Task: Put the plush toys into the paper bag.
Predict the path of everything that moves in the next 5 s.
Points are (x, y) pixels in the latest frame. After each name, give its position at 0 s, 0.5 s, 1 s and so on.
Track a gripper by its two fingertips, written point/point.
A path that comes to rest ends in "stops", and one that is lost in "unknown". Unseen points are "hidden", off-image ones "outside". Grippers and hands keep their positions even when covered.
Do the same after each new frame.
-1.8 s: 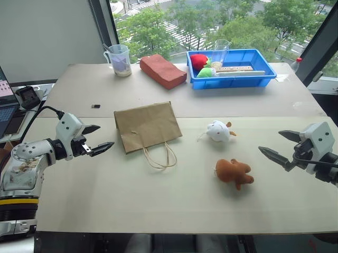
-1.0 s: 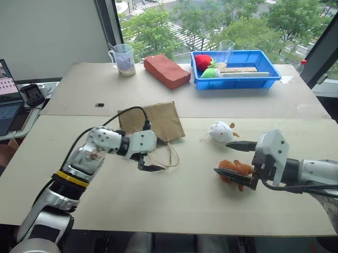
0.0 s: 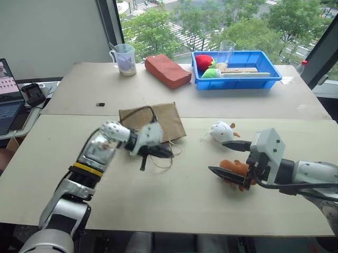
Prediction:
brown paper bag: (152, 126) (151, 127) (153, 134) (149, 133) (144, 124) (143, 125) (145, 126) (147, 126) (147, 126) (148, 127) (149, 128)
brown plush toy: (237, 174) (234, 173) (232, 172) (231, 171) (229, 171) (229, 171) (230, 169) (231, 167) (206, 151) (167, 137) (152, 136)
white plush toy: (223, 132) (221, 132) (218, 131) (217, 130) (216, 130) (215, 130) (217, 130) (219, 131) (220, 131) (218, 131) (217, 130)
left gripper: (174, 154)/(173, 157) (168, 134)/(168, 137) (173, 129)/(172, 131) (156, 80)/(155, 83) (152, 49)/(151, 52) (157, 83)/(157, 85) (159, 96)/(158, 99) (159, 100)/(158, 103) (160, 100)/(160, 102) (170, 95)/(169, 98) (173, 95)/(172, 97)
right gripper: (222, 144)/(208, 167) (187, 145)/(186, 147) (158, 144)/(157, 147) (154, 145)/(152, 148) (155, 146)/(154, 149) (159, 138)/(158, 140) (189, 147)/(186, 153) (225, 160)/(220, 171) (208, 151)/(204, 157) (166, 137)/(164, 141) (165, 133)/(160, 142)

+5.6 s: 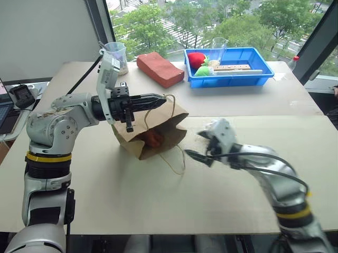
brown paper bag: (149, 129) (151, 129) (151, 129) (151, 129) (148, 129) (148, 128) (148, 128) (149, 127) (155, 126) (165, 131) (175, 136)
brown plush toy: (151, 138) (152, 139) (152, 139) (152, 139) (149, 139) (149, 139) (149, 139) (151, 138) (159, 133) hidden hidden
white plush toy: (217, 130) (217, 130) (215, 131) (181, 142) (161, 132) (162, 128) (162, 128) (164, 127) (169, 123) hidden hidden
left gripper: (167, 99)/(166, 101) (165, 102)/(165, 104) (164, 103)/(164, 105) (168, 104)/(167, 107) (170, 106)/(170, 108) (171, 108)/(170, 110) (169, 108)/(169, 110) (168, 107)/(167, 109) (163, 96)/(163, 101) (153, 99)/(157, 111) (142, 103)/(150, 122)
right gripper: (198, 133)/(184, 151) (217, 127)/(208, 138) (216, 130)/(212, 135) (182, 141)/(179, 146) (159, 128)/(156, 132) (163, 122)/(156, 134) (167, 143)/(158, 158) (171, 157)/(166, 164) (182, 143)/(180, 148) (184, 130)/(178, 141) (186, 118)/(177, 134)

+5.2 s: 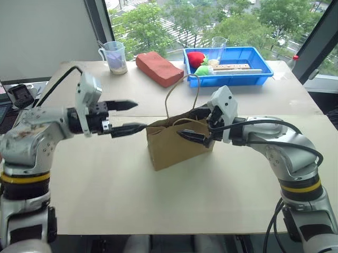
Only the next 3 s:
brown paper bag: (180, 139) (183, 137) (184, 134) (185, 134) (183, 133) (180, 133) (181, 139)
left gripper: (138, 104)/(147, 126) (152, 129)/(160, 150) (158, 126)/(167, 147) (153, 117)/(162, 136) (154, 123)/(160, 135) (156, 128)/(159, 134) (160, 137)/(161, 139)
right gripper: (186, 113)/(176, 132) (189, 112)/(178, 132) (190, 112)/(179, 132) (196, 110)/(184, 130) (215, 102)/(204, 123) (235, 95)/(223, 117) (246, 93)/(237, 115)

